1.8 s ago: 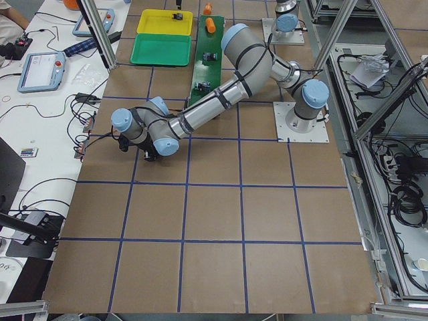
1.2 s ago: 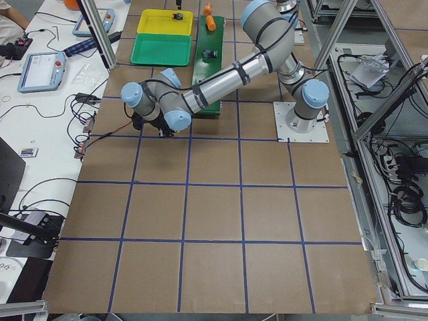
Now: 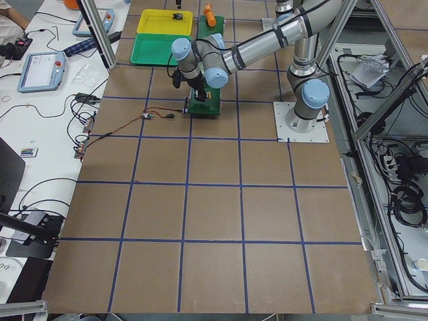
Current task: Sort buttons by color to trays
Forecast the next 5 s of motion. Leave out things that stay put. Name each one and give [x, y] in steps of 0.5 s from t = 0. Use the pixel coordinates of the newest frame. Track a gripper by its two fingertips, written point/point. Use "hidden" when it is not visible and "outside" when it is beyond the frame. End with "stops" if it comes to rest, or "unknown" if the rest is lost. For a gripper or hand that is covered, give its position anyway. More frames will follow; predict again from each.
green push button: hidden hidden [211, 45] [211, 44] [211, 42] [211, 41] [211, 39] [210, 36] [195, 33] [181, 29] [175, 33]
green push button: hidden hidden [204, 73] [204, 72] [204, 70] [204, 68] [204, 65] [205, 63] [205, 61] [205, 58] [205, 56]
yellow push button: [203, 96] [204, 95] [205, 95] [206, 93] [206, 91] [206, 88] [206, 86] [207, 84] [207, 82] [207, 79] [208, 76]
orange cylinder: [211, 19] hidden hidden hidden [211, 14] hidden hidden hidden hidden [197, 15] [197, 15]
robot's left gripper: [204, 101]/[204, 95] [200, 99]/[201, 87] [191, 68]/[193, 54] [188, 51]/[191, 37] [191, 49]/[193, 36] stops
robot's right gripper: [180, 9]/outside [182, 5]/outside [189, 1]/outside [195, 9]/outside [199, 19]/[201, 11] [201, 31]/[204, 22] [205, 39]/[207, 30] [209, 40]/[211, 34] [206, 36]/[207, 32] [182, 28]/[183, 25] [171, 37]/[173, 34]

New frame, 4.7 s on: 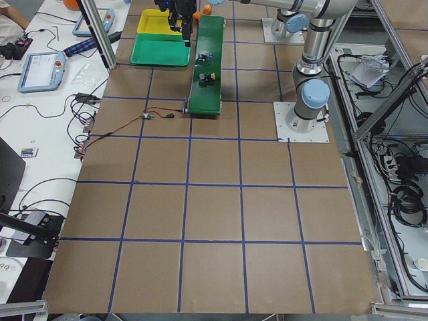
green push button: [176, 28] [175, 36] [174, 43] stops
green push button: [205, 58] [205, 55] [205, 53] [206, 51] [206, 49] [206, 47] [206, 45] [207, 43] [207, 42] [200, 41] [187, 43]
yellow push button: [207, 78] [208, 75] [208, 73] [208, 70] [208, 68] [208, 65] [208, 63] [209, 61] [209, 59] [209, 57] [209, 55]
robot's right gripper: [175, 31]/[176, 28] [172, 38]/[173, 35] [171, 37]/[174, 31] [185, 24]/[189, 15] [199, 24]/[202, 16] [201, 28]/[204, 19] [205, 37]/[206, 28] [206, 44]/[208, 34] [207, 46]/[208, 36] [207, 43]/[207, 39] [188, 31]/[189, 28]

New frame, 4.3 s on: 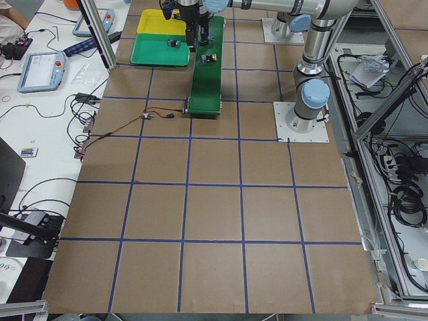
green push button: [207, 41] [194, 42] [181, 43] [167, 45] [162, 50] stops
yellow push button: [209, 58] [209, 56] [209, 54] [209, 52] [210, 49] [210, 47] [210, 45] [210, 43] [210, 41] stops
robot's right gripper: [207, 44]/[208, 39] [201, 38]/[201, 34] [175, 32]/[176, 29] [167, 40]/[168, 37] [168, 35]/[171, 26] [187, 20]/[190, 10] [205, 23]/[207, 13] [206, 31]/[208, 21] [206, 41]/[207, 31] [209, 45]/[210, 35] [210, 43]/[211, 39]

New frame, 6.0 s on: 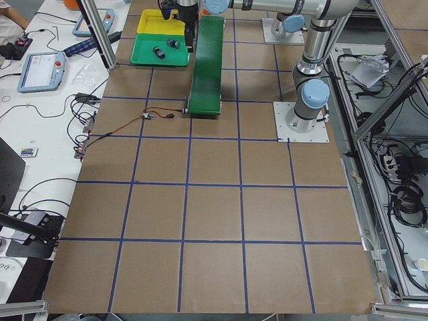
robot's right gripper: [184, 17]/[186, 12] [177, 14]/[178, 10] [176, 20]/[177, 15] [177, 21]/[178, 11] outside outside stops

